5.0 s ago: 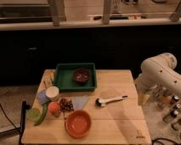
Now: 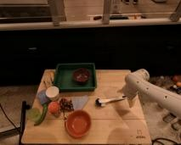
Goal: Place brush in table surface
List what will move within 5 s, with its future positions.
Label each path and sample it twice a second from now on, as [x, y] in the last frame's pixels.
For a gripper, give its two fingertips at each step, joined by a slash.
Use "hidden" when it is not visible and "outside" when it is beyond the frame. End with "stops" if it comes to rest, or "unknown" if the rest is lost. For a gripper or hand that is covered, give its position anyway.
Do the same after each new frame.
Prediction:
robot's right gripper: [131, 107]/[119, 93] [131, 108]/[118, 94] [131, 108]/[117, 95] [131, 108]/[116, 95] [130, 108]/[116, 96] [130, 108]/[115, 96] [130, 108]/[115, 96] [130, 108]/[115, 97] [131, 108]/[116, 97] stops

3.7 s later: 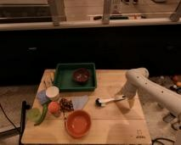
white dish brush with black bristles: [111, 101] [111, 101] [111, 101] [111, 101] [111, 101] [111, 101] [111, 102] [113, 103] [114, 104] [115, 105] [116, 106]
robot's right gripper: [131, 108]/[116, 97] [131, 109]/[116, 97] [132, 109]/[116, 98] [132, 110]/[116, 98] [128, 109]/[114, 97] [125, 109]/[110, 97] [119, 105]/[113, 100] [117, 102]/[116, 102] [117, 98]/[116, 97] [120, 99]/[118, 98] [122, 101]/[120, 100]

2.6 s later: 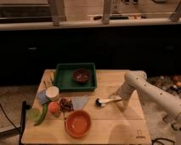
white dish brush with black bristles: [111, 101] [112, 102] [113, 103] [114, 104] [115, 105] [116, 106] [117, 107] [118, 108] stops
robot's right gripper: [124, 109]/[110, 98] [118, 105]/[114, 100] [117, 102]/[116, 101] [117, 98]/[116, 97] [120, 100]/[117, 97] [122, 101]/[120, 100] [123, 102]/[121, 101] [123, 103]/[121, 102] [123, 104]/[121, 103] stops

